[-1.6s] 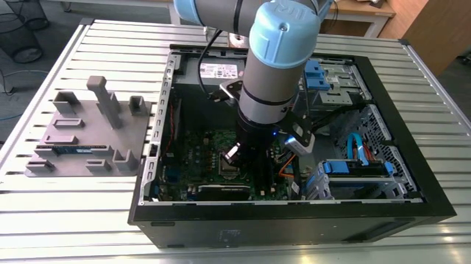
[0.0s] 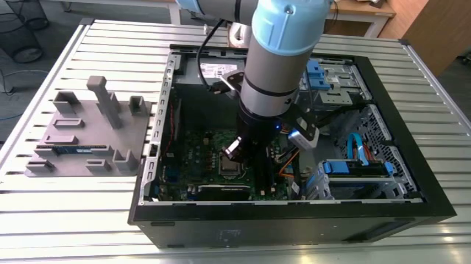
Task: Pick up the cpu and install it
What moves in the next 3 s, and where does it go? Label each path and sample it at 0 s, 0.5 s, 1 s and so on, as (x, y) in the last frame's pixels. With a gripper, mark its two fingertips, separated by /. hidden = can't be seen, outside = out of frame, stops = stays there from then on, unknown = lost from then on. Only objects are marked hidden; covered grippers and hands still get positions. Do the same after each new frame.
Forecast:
gripper: (250, 165)/(250, 165) (251, 164)/(251, 164) (249, 164)/(249, 164) (243, 164)/(242, 164) (240, 163)/(240, 163) stops

